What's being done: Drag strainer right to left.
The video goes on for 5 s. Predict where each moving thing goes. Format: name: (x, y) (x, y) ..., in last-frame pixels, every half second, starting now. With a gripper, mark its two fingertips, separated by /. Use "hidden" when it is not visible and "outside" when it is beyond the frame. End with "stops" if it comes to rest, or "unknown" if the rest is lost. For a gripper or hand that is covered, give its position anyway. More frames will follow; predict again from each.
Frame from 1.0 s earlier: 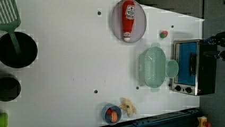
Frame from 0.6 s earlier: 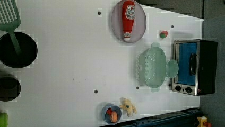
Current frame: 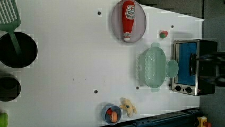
green plastic strainer: (152, 67) (152, 67) (152, 67) (151, 67) (144, 66) (134, 65) (119, 66) (112, 68) (102, 68) (92, 68) (86, 68)
black robot gripper: (195, 59)/(198, 77) (148, 72)/(153, 86) (145, 63)/(146, 77) (144, 63)/(144, 78) (136, 63)/(136, 78) (126, 63)/(126, 77) (107, 62)/(109, 77) (100, 63)/(102, 79) (88, 62)/(91, 79) (77, 60)/(79, 78) (71, 62)/(73, 80)

